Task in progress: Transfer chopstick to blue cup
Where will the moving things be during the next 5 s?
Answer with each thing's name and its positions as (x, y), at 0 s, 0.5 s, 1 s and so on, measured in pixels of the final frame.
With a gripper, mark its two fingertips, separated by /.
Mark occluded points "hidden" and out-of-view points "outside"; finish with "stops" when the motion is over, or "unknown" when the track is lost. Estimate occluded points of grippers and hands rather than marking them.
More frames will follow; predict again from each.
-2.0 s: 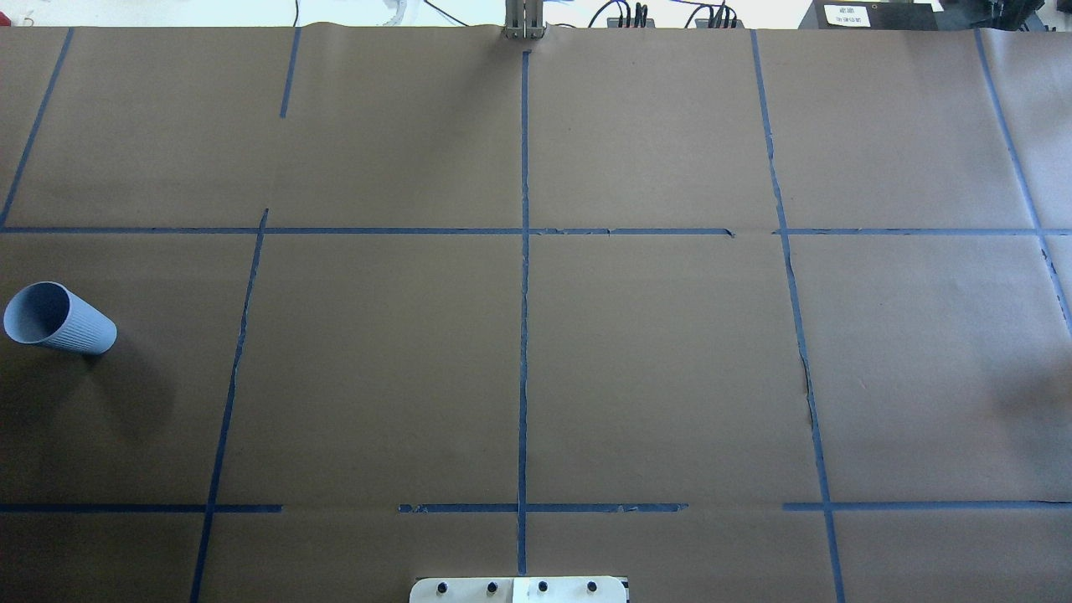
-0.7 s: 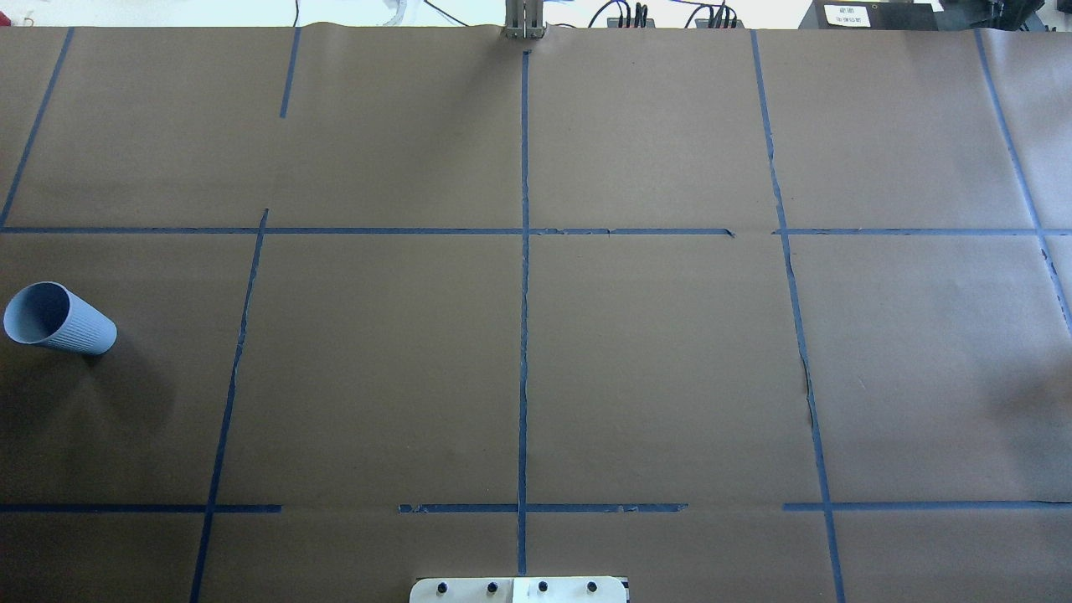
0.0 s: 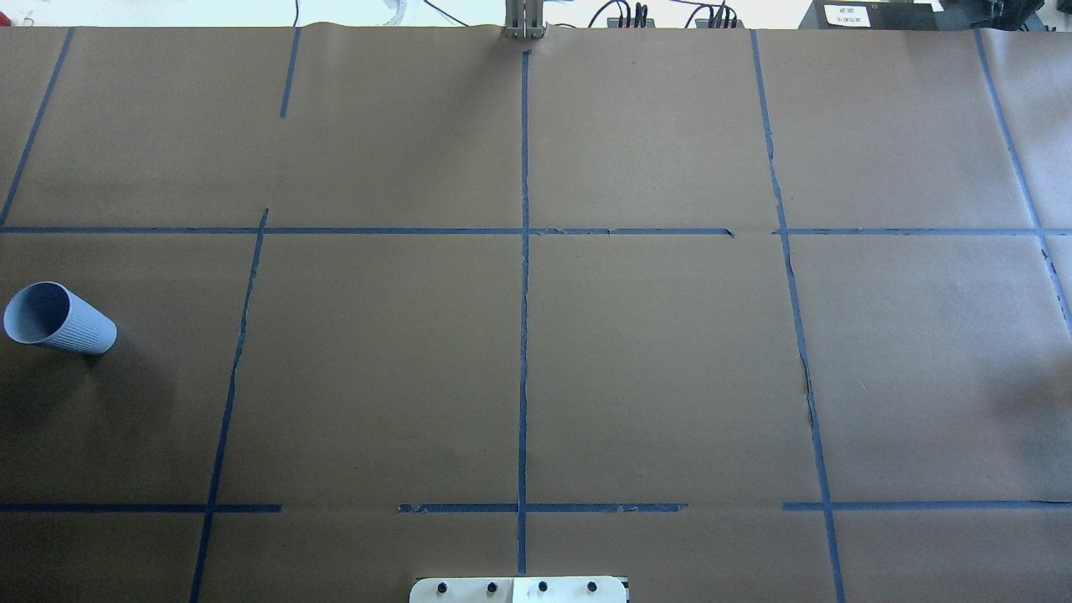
blue cup: (59, 318) (59, 318) (83, 305) (111, 290) (222, 292) (377, 302) (510, 315) (516, 337) stops
robot's left gripper: outside outside/(22, 302) outside/(39, 326) (46, 314)/(49, 315) (219, 248)/(223, 247) (434, 286)/(437, 285) (480, 326)/(483, 326) (486, 346)/(489, 346) (485, 350)/(494, 349) (448, 313)/(513, 302) (437, 304)/(506, 289)

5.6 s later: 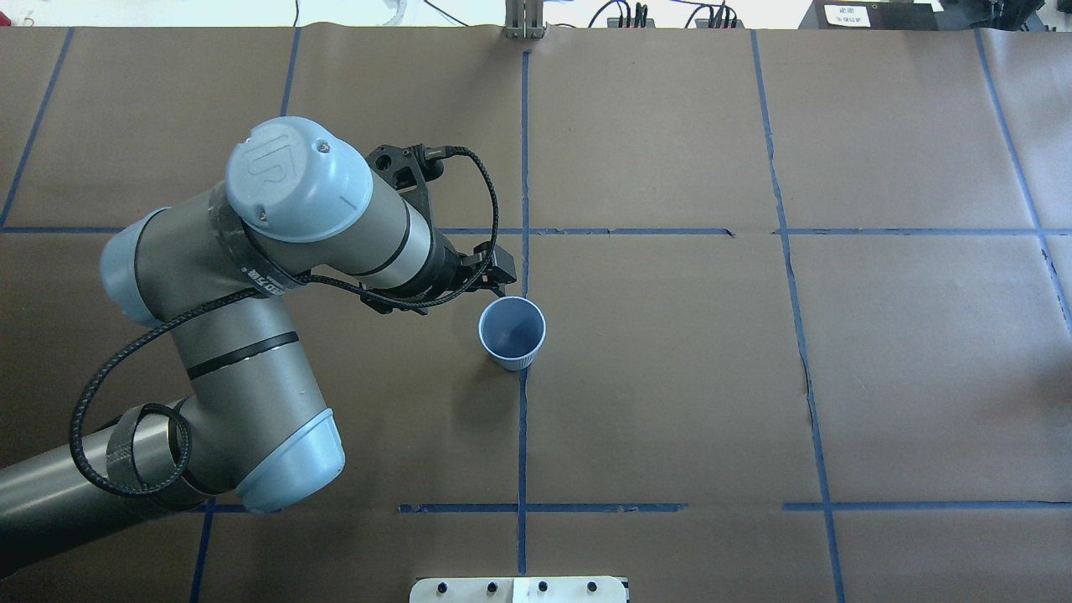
pink chopstick: hidden hidden hidden hidden hidden hidden (933, 204) (751, 241) (603, 276) (561, 283) (542, 300)
robot's left gripper: (428, 306)/(498, 290) (420, 309)/(490, 292) (419, 309)/(490, 292) (416, 308)/(486, 290) (413, 307)/(484, 289) (407, 296)/(477, 278) (349, 261)/(418, 245) (315, 243)/(384, 229) stops
robot's right gripper: outside outside outside outside outside outside (1045, 218)/(1049, 221) (767, 240)/(773, 243) (627, 281)/(634, 284) (578, 278)/(585, 280) (555, 316)/(562, 317)

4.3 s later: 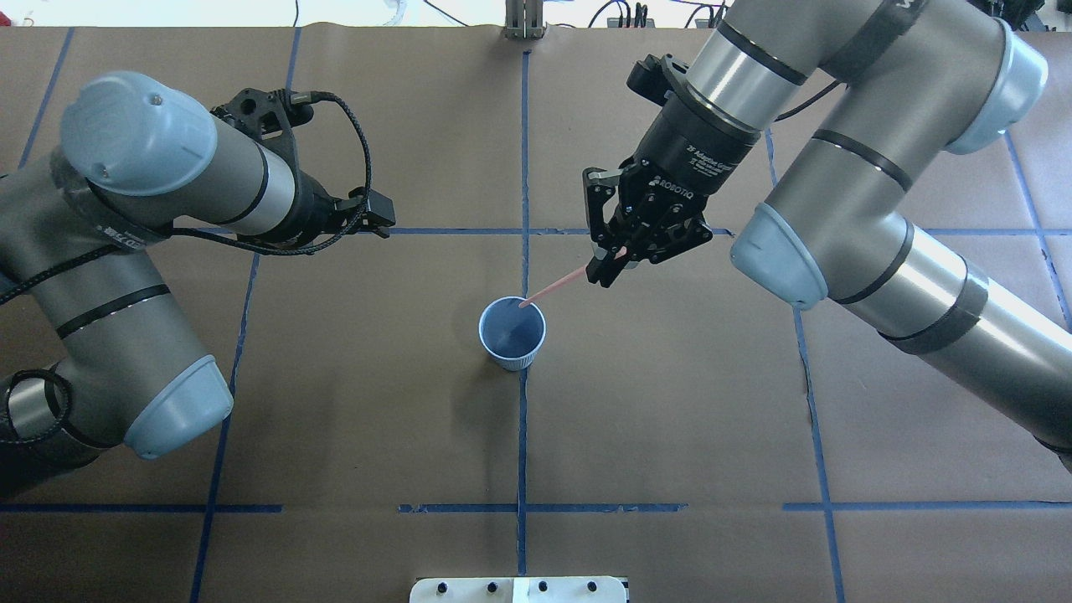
pink chopstick: (569, 278) (547, 293) (534, 311) (539, 309) stops
robot's left gripper: (314, 246)/(383, 231) (315, 247)/(383, 231) (315, 248)/(383, 231) (262, 233)/(331, 226) (98, 195)/(167, 204) outside outside outside outside stops
robot's right gripper: (592, 280)/(600, 282) (561, 301)/(569, 303) (541, 312)/(560, 315) (654, 210)/(718, 238) (922, 177)/(983, 197) outside outside outside outside outside outside

